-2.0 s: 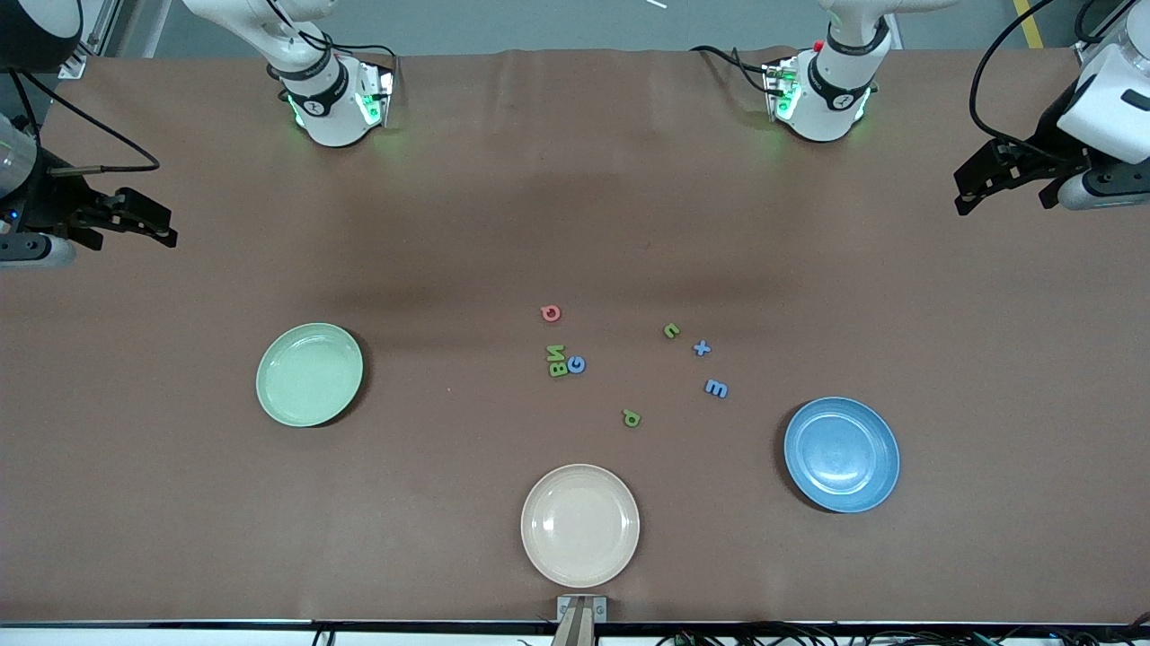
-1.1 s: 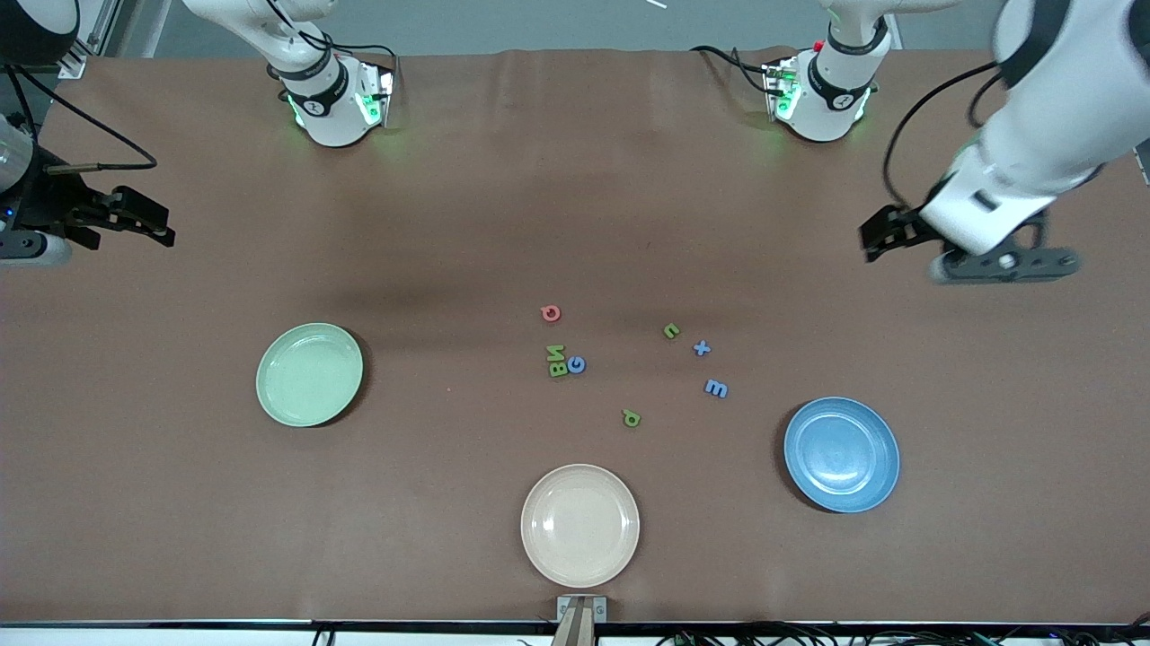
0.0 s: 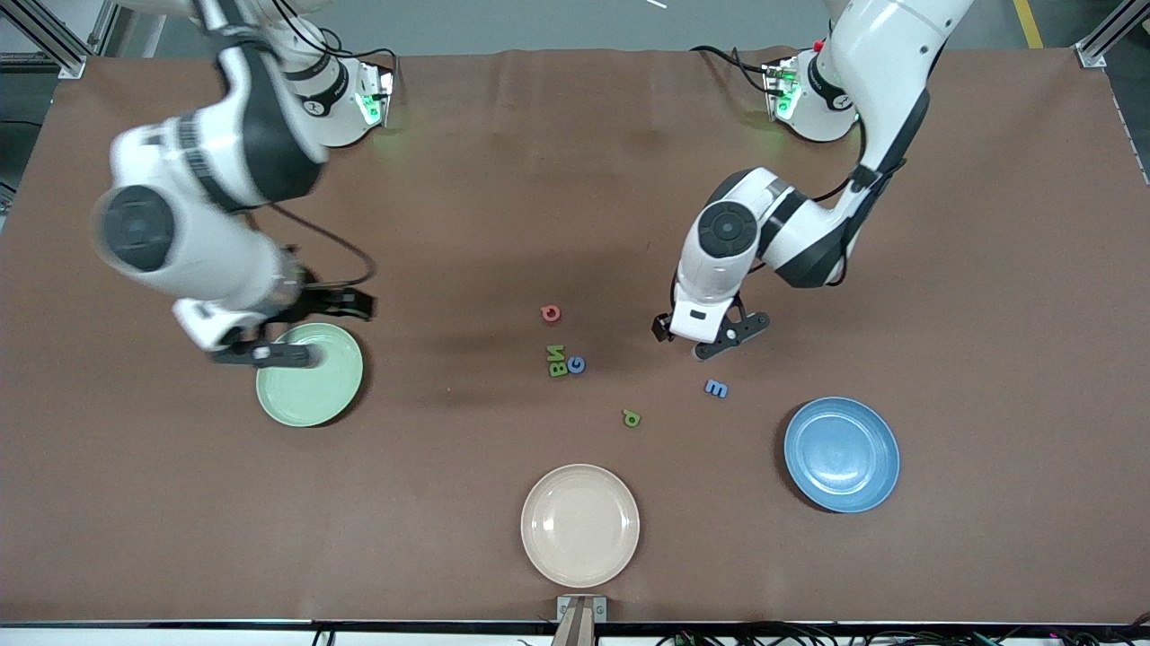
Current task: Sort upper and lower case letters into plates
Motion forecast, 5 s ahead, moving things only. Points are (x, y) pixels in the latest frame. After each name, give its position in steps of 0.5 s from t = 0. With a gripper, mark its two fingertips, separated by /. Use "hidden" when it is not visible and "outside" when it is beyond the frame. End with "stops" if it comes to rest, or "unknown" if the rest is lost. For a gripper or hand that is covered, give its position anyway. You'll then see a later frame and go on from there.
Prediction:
red letter Q: (550, 312) (550, 312) hidden hidden (550, 312) (550, 312) (547, 314) (526, 328) hidden hidden hidden
robot's left gripper: (669, 337)/(709, 316) (659, 341)/(687, 322) (661, 339)/(682, 325) (668, 359)/(678, 352) (768, 417)/(780, 410) (846, 440)/(864, 432) (803, 440)/(848, 421) (712, 393)/(750, 371) (684, 360)/(712, 343) (688, 354)/(708, 341) (691, 357)/(702, 350)
robot's right gripper: (310, 312)/(369, 314) (487, 316)/(537, 322) (523, 315)/(566, 330) (522, 307)/(558, 327) (535, 297)/(567, 316) (537, 303)/(568, 319) (544, 310)/(563, 319) (510, 323)/(529, 332) (372, 349)/(393, 354) (311, 351)/(332, 352) (308, 345)/(349, 347)

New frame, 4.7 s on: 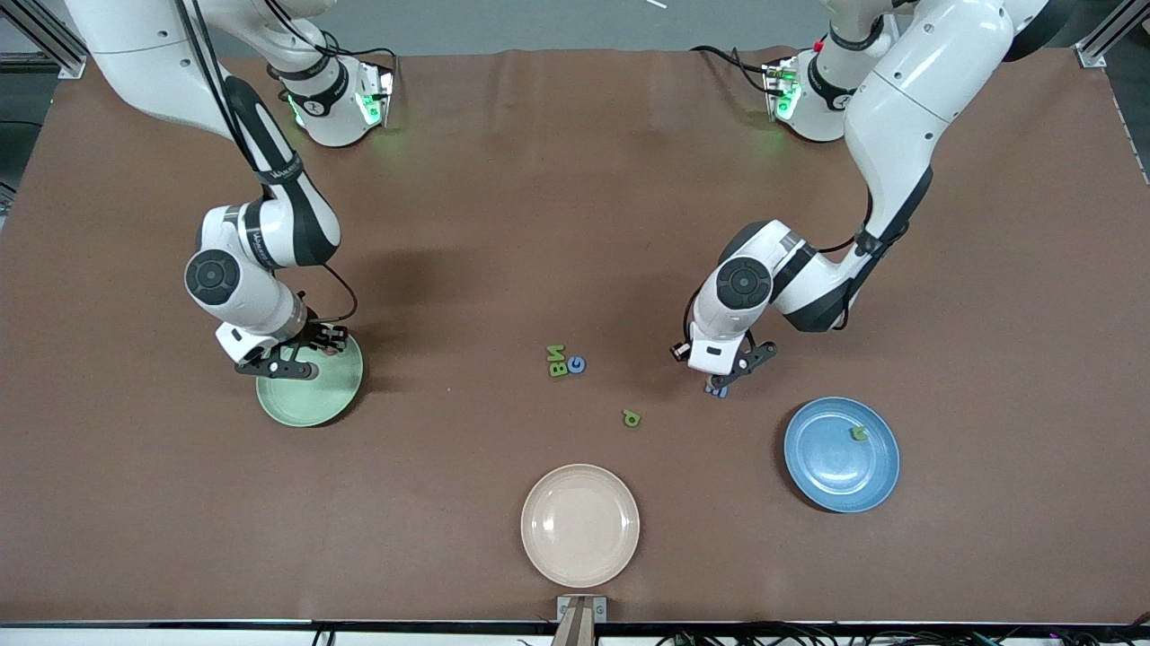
robot's left gripper: (688, 354)/(704, 344) (698, 371)/(709, 364) (788, 421)/(801, 415) (838, 438)/(861, 430) (777, 441)/(816, 415) (721, 412)/(750, 381) (710, 401)/(732, 374) (708, 399)/(724, 378) (721, 410)/(729, 400) (801, 434)/(813, 427) (825, 439)/(854, 427)
robot's right gripper: (316, 346)/(338, 348) (328, 346)/(375, 347) (477, 330)/(523, 328) (532, 338)/(576, 337) (537, 342)/(570, 342) (541, 347)/(559, 346) (546, 349)/(552, 349) (531, 355)/(570, 356) (532, 362)/(574, 362) (533, 365)/(569, 364) (540, 366)/(562, 365)

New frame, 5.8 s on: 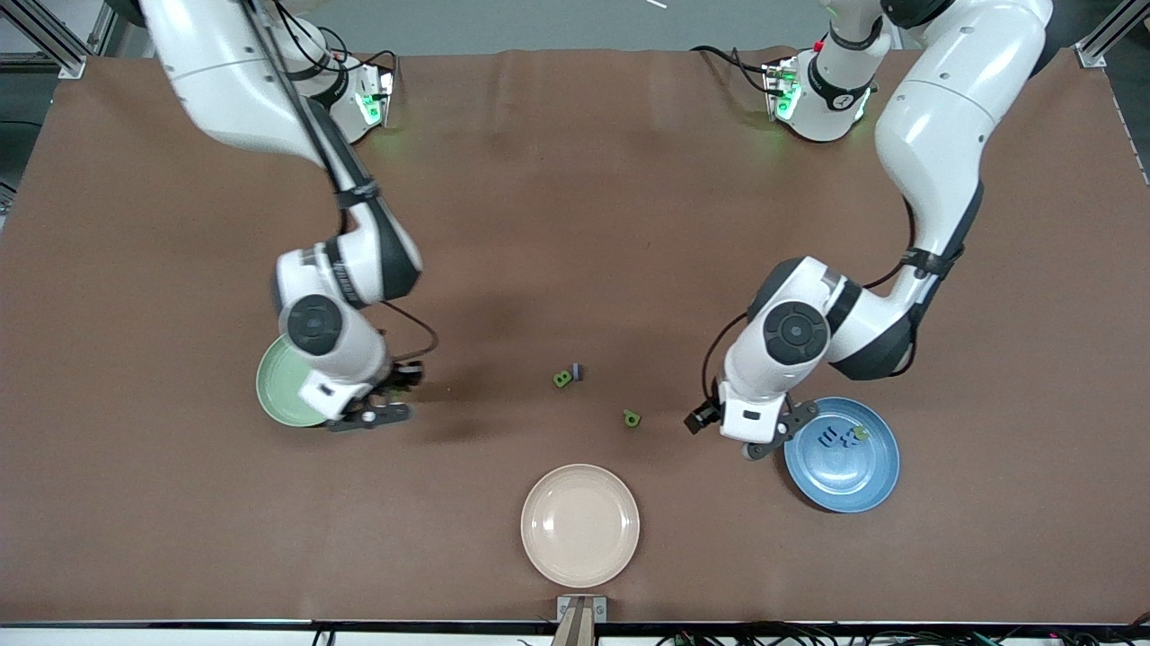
green lowercase p: (631, 418) hidden hidden hidden hidden hidden hidden hidden hidden hidden (825, 420)
robot's left gripper: (699, 425)/(736, 399) (646, 428)/(671, 399) (625, 433)/(642, 404) (622, 431)/(635, 407) (625, 426)/(632, 413) (647, 445)/(653, 431) (727, 457)/(735, 443) (799, 442)/(811, 431) (821, 427)/(836, 418) (813, 437)/(859, 415) (885, 443)/(944, 426)
robot's right gripper: (385, 391)/(408, 387) (305, 372)/(327, 366) (294, 357)/(322, 349) (314, 368)/(363, 361) (432, 361)/(481, 367) (494, 368)/(540, 381) (548, 355)/(582, 364) (561, 366)/(589, 372) (574, 370)/(579, 371) (509, 392)/(514, 393) (351, 387)/(356, 386)

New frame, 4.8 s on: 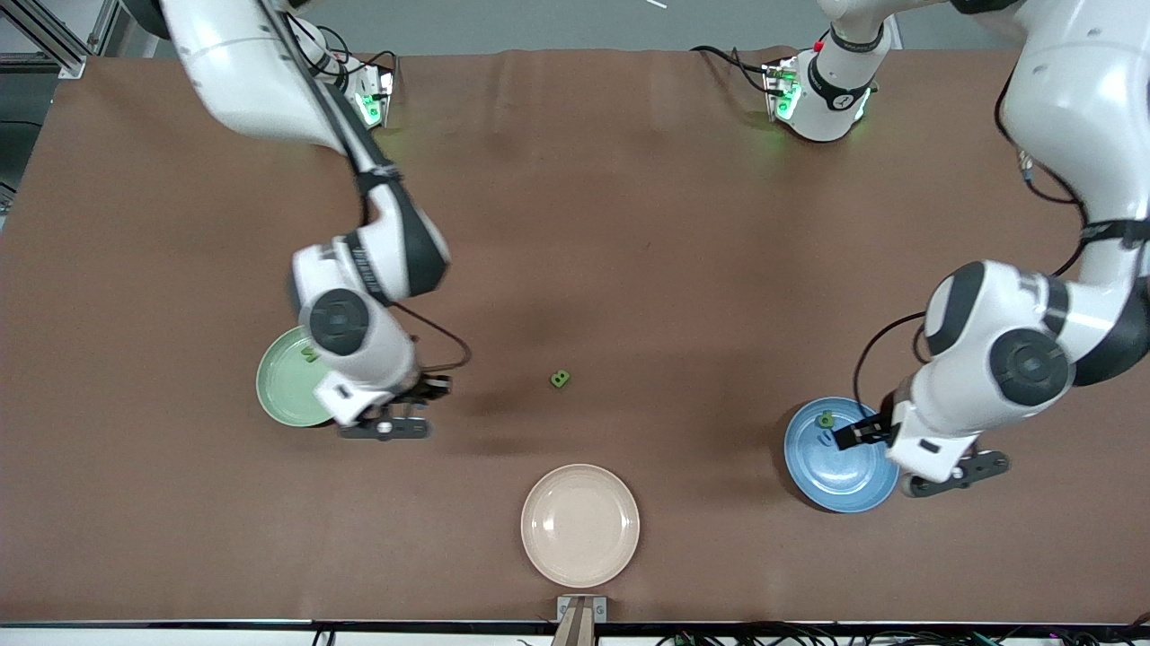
robot's left gripper: (845, 442)/(899, 425) (905, 432)/(967, 413) (931, 379)/(1005, 367) (959, 321)/(1038, 315) (946, 266)/(1022, 261) (941, 243)/(1017, 240) (929, 240)/(1005, 237) stops
robot's right gripper: (418, 399)/(423, 399) (318, 374)/(323, 373) (302, 369)/(336, 363) (427, 361)/(476, 366) (509, 371)/(556, 379) (542, 368)/(585, 377) (541, 364)/(570, 385) (549, 366)/(568, 383) (554, 371)/(564, 378) (438, 384)/(451, 389) (333, 366)/(345, 367)

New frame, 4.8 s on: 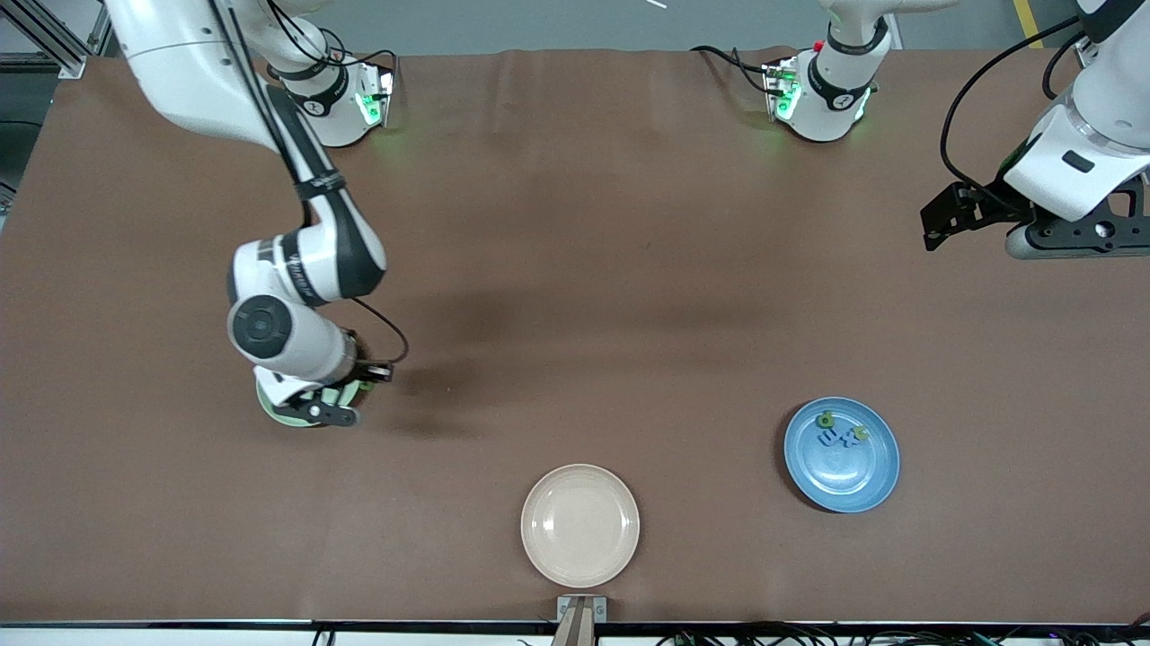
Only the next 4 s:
robot's right gripper: (366, 375)/(379, 378) (322, 364)/(335, 365) (292, 370)/(338, 372) (179, 340)/(238, 338) (119, 331)/(185, 330) (108, 322)/(174, 322) (102, 286)/(170, 285) (98, 254)/(167, 252) (98, 250)/(168, 247)

